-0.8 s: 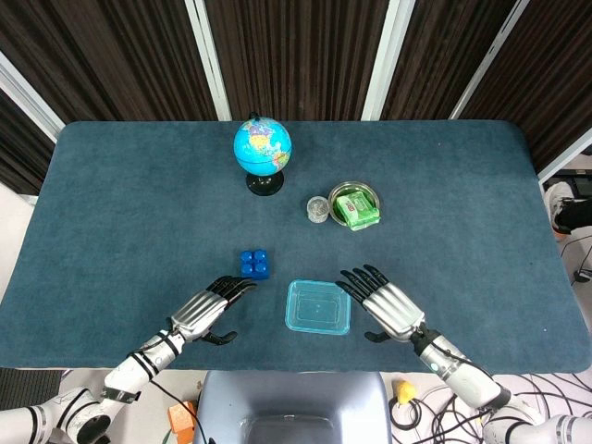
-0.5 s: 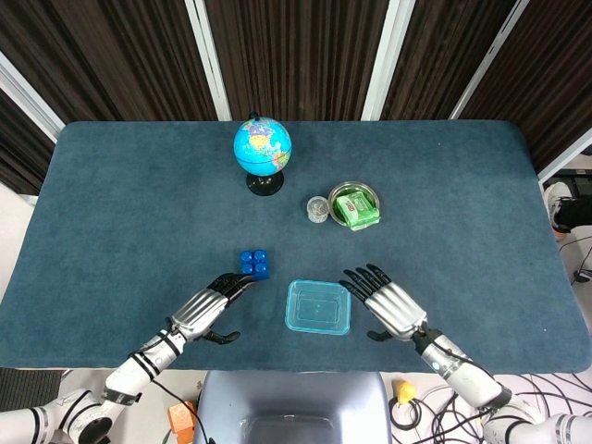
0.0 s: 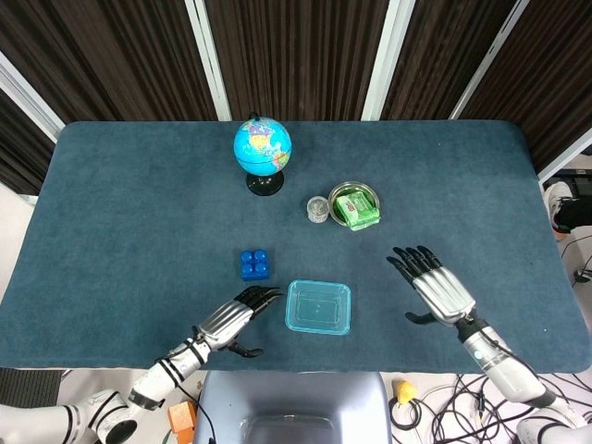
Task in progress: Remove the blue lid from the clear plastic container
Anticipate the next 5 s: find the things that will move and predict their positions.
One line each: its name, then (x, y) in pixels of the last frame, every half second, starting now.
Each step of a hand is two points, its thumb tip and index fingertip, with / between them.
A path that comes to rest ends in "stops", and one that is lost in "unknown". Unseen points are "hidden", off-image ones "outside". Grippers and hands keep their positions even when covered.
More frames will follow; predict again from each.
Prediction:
blue plastic lid: (318, 307) (318, 307) (318, 307) (320, 312) (320, 320) (317, 322) (317, 324) (316, 323) stops
clear plastic container: (318, 308) (318, 308) (318, 308) (320, 313) (320, 321) (317, 323) stops
left robot hand: (263, 352)/(282, 295) (281, 346)/(301, 291) (298, 340)/(317, 286) (303, 338)/(322, 289) (303, 344)/(322, 299) (300, 346)/(320, 299) (299, 349)/(319, 300) (299, 347)/(318, 300) (300, 347)/(319, 301) stops
right robot hand: (406, 314)/(387, 258) (413, 313)/(395, 257) (418, 312)/(401, 255) (400, 319)/(381, 269) (361, 341)/(339, 303) (340, 357)/(322, 326) (337, 357)/(322, 328) (334, 355)/(321, 326) (335, 353)/(322, 322) (335, 349)/(322, 319) (330, 346)/(318, 317)

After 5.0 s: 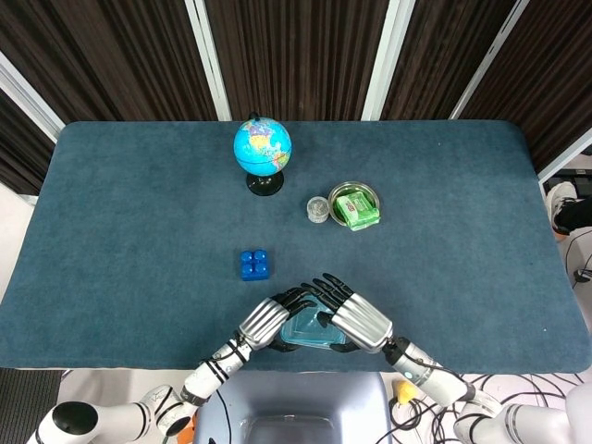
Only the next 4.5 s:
blue plastic lid: (315, 319) (314, 321) (314, 323) (313, 325) (312, 323) (325, 304) (368, 277) (390, 278) (388, 290) (388, 290)
left robot hand: (299, 347)/(316, 304) (295, 350)/(315, 307) (295, 351)/(315, 308) (295, 352)/(315, 306) (293, 347)/(309, 293) (276, 322)/(287, 271) (239, 306)/(246, 256) (214, 311)/(221, 261) (202, 325)/(210, 273) (123, 339)/(128, 287)
right robot hand: (330, 346)/(318, 317) (337, 346)/(319, 318) (338, 345)/(318, 319) (339, 344)/(317, 319) (340, 341)/(320, 318) (352, 332)/(334, 309) (387, 308)/(373, 283) (400, 307)/(380, 267) (411, 336)/(381, 282) (491, 327)/(495, 262)

